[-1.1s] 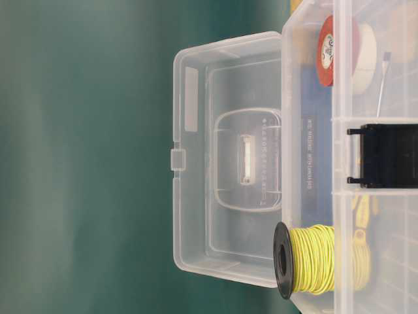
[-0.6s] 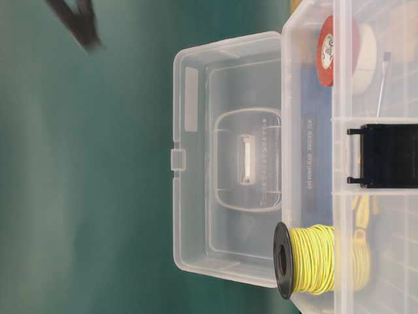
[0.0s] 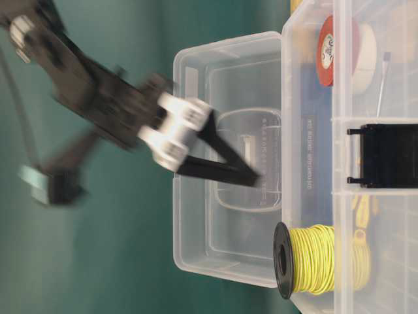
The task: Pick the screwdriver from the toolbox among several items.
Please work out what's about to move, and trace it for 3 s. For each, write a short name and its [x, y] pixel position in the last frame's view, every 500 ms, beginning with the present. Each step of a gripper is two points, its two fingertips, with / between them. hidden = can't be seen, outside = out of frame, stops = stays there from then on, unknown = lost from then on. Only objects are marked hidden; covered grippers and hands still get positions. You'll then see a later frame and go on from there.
yellow and black screwdriver: [370, 163] [369, 165] [334, 164] [253, 146] [204, 130] hidden hidden
black robot gripper: [256, 182]/[260, 178] [369, 198]/[361, 195] [334, 191]/[330, 187] [241, 174]/[246, 169] [191, 159]/[197, 154] outside [409, 198]/[402, 183]

